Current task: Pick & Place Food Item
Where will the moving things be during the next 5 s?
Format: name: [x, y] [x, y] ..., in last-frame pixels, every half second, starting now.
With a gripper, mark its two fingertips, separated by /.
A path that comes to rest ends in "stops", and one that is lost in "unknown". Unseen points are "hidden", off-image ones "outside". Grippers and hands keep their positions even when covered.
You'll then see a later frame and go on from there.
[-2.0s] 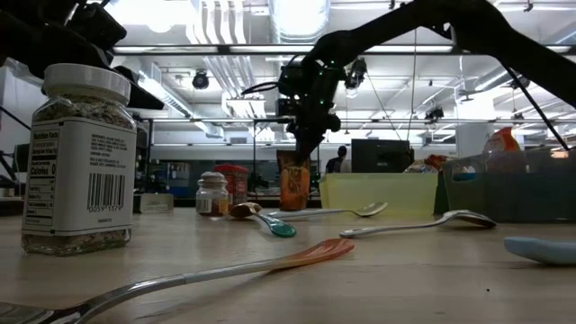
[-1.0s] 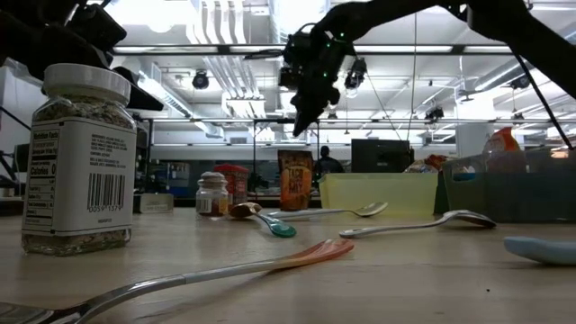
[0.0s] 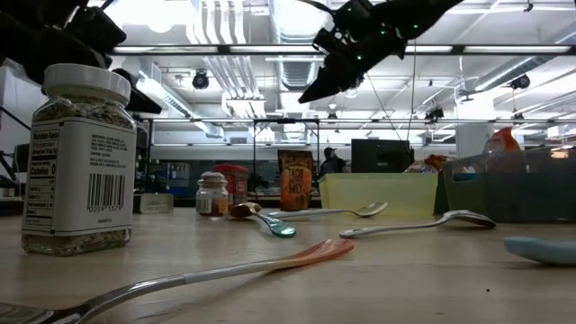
orange taco seasoning packet: [295, 181] [295, 181] [295, 181] [295, 181] [295, 181] [295, 181] [295, 181] [295, 181] [305, 153] [315, 125] [338, 102]
robot's right gripper: [299, 101]/[299, 101] [299, 117]/[300, 117] [299, 134]/[302, 135] [299, 160]/[301, 160] [294, 162]/[295, 163] [291, 180]/[291, 181] [291, 174]/[291, 174] [291, 175]/[291, 175] [291, 163]/[291, 163] [304, 123]/[304, 123] [331, 96]/[332, 96]

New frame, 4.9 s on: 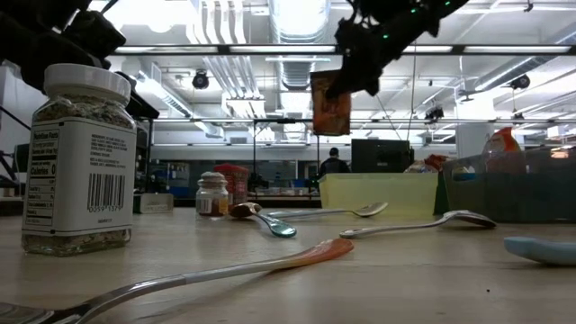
orange taco seasoning packet: [331, 103] [383, 100] [437, 100] [485, 111] [520, 130] [533, 144] [535, 156] [536, 164] [535, 163] [554, 167] [565, 178]
robot's right gripper: [326, 97]/[326, 97] [380, 96]/[381, 97] [431, 95]/[432, 96] [485, 102]/[486, 102] [520, 124]/[521, 124] [530, 142]/[531, 142] [527, 151]/[531, 150] [522, 151]/[540, 147] [513, 131]/[531, 129] [481, 101]/[495, 101] [432, 61]/[444, 62]

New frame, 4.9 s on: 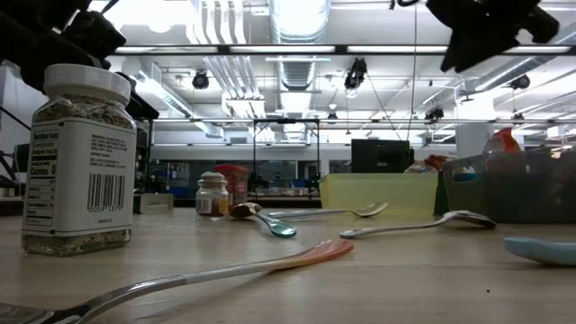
robot's right gripper: [443, 70]/[455, 71] [401, 39]/[411, 39] [360, 23]/[369, 26] [315, 36]/[318, 39] [294, 69]/[290, 68] [288, 95]/[283, 93] [278, 95]/[271, 93] [276, 106]/[260, 96] [258, 117]/[239, 109] [243, 142]/[223, 138] [240, 158]/[216, 148]

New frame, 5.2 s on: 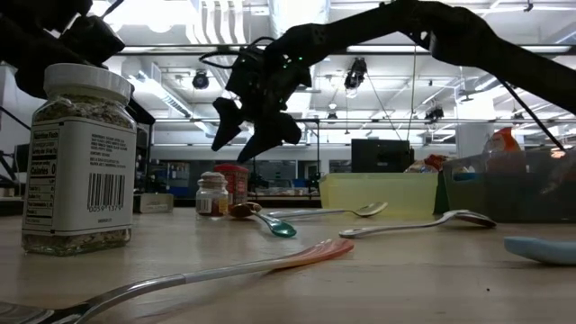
red spice tin: [229, 188] [229, 188] [230, 188] [240, 188] [243, 188] [245, 188] [247, 188] [247, 187] [248, 187] [250, 183] [259, 160]
robot's right gripper: [239, 159]/[215, 148] [240, 174]/[216, 163] [239, 181]/[215, 169] [252, 186]/[227, 178] [250, 184]/[226, 177] [245, 182]/[230, 178] [246, 182]/[232, 178] [247, 183]/[233, 178] [248, 183]/[233, 178] [248, 177]/[234, 173] [259, 153]/[246, 152]

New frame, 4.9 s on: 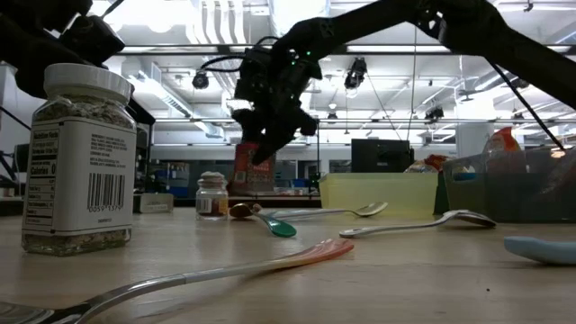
red spice tin: [254, 169] [282, 123] [314, 88] [361, 81] [418, 93] [458, 121] [486, 153] [508, 181] [515, 190] stops
robot's right gripper: [255, 160]/[241, 158] [280, 113]/[271, 117] [306, 74]/[298, 81] [352, 73]/[347, 82] [407, 85]/[407, 91] [457, 109]/[471, 113] [469, 138]/[489, 139] [468, 151]/[491, 150] [461, 148]/[485, 149] [428, 129]/[447, 132] [364, 85]/[378, 91]

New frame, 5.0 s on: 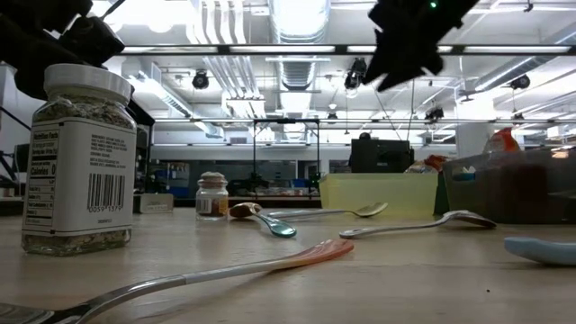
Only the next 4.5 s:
small glass spice jar: [212, 196] [212, 196] [212, 196] [212, 196] [212, 196] [213, 196] [213, 196] [217, 186] [224, 170] [231, 154]
robot's right gripper: [364, 85]/[378, 91] [308, 71]/[312, 80] [285, 87]/[289, 96] [247, 134]/[253, 142] [200, 158]/[207, 166] [200, 182]/[209, 186] [200, 183]/[208, 186] [202, 185]/[208, 187] [202, 185]/[208, 187] [211, 152]/[217, 157]

